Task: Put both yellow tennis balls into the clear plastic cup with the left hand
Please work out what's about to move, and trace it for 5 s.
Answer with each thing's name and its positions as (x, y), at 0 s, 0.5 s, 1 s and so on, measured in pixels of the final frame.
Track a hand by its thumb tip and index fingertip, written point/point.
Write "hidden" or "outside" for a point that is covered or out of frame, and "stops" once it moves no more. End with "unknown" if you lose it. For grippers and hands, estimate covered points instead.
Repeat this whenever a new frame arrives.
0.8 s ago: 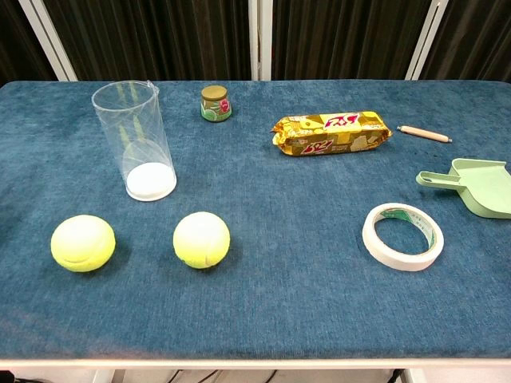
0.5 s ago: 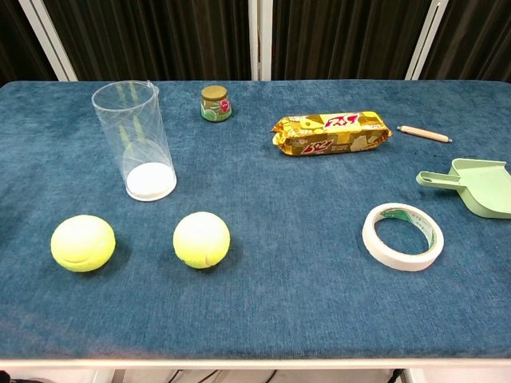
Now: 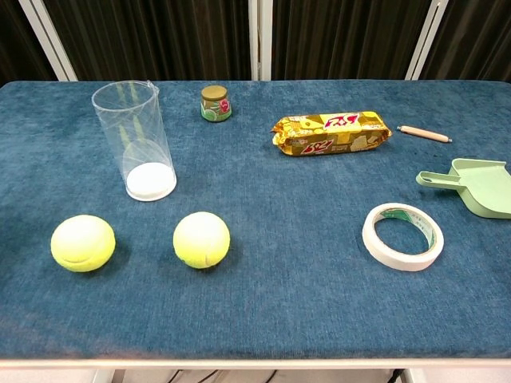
yellow tennis ball: (83, 243) (83, 243) (83, 243) (82, 244) (80, 240) (67, 202) (36, 81) (105, 50) (116, 67) (144, 168) (144, 168)
left robot hand: outside outside (60, 284)/(135, 186) (78, 281)/(132, 215) (85, 272)/(116, 232) (81, 234)/(104, 193) (58, 117)/(76, 68) (129, 81)/(141, 41) (137, 95)/(150, 54) (129, 79)/(156, 11) (109, 164)/(133, 119)

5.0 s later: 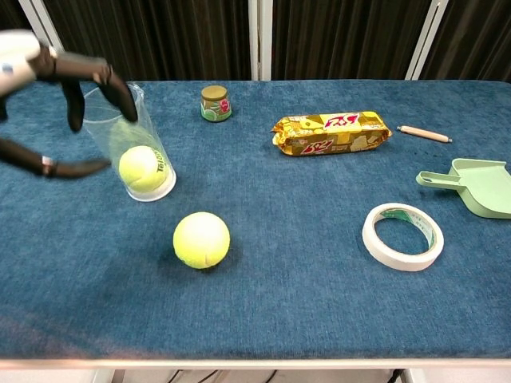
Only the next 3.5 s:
yellow tennis ball: (201, 239) (201, 239) (201, 239) (201, 236) (176, 133) (136, 59) (115, 57) (127, 119)
left robot hand: (109, 164)/(133, 119) (147, 265)/(213, 180) (174, 267)/(222, 207) (197, 265)/(229, 226) (178, 169)/(207, 117) (145, 96)/(169, 44) (125, 89)/(147, 44) (114, 86)/(141, 11)

